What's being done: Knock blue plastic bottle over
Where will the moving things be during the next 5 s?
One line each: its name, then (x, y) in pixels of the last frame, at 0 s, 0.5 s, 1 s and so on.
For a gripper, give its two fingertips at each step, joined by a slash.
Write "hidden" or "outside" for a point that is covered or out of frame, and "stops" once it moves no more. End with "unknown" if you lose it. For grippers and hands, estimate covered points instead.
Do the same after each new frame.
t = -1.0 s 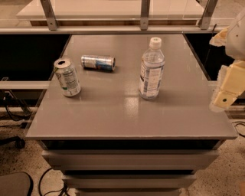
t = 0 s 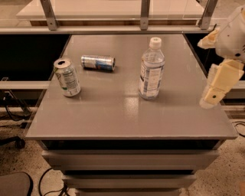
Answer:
clear plastic bottle with blue label: (152, 72) (152, 72) (152, 72) (152, 72) (152, 72) (152, 72) (152, 72) (146, 76) (140, 81) (141, 78) (145, 72)
robot gripper: (198, 44)/(204, 105) (183, 52)/(189, 103) (176, 57)/(180, 101) (174, 58)/(178, 96) (171, 57)/(177, 92) (166, 56)/(173, 92) (156, 56)/(164, 94) (144, 63)/(149, 90) (131, 70)/(133, 86) (131, 68)/(133, 83) (135, 64)/(137, 79)

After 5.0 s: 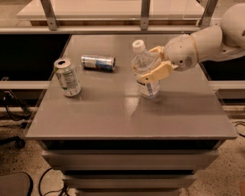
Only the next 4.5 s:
clear plastic bottle with blue label: (145, 72) (151, 65) (149, 66) (142, 69) (131, 73) (125, 79) (118, 85) (113, 90) (111, 93) (109, 92)
robot gripper: (135, 64)/(137, 79) (139, 59)/(142, 75) (136, 59)/(140, 79) (128, 63)/(135, 85) (116, 69)/(127, 91) (111, 76)/(122, 97) (105, 82)/(116, 103) (101, 88)/(112, 108) (100, 91)/(111, 111) (98, 91)/(109, 111)

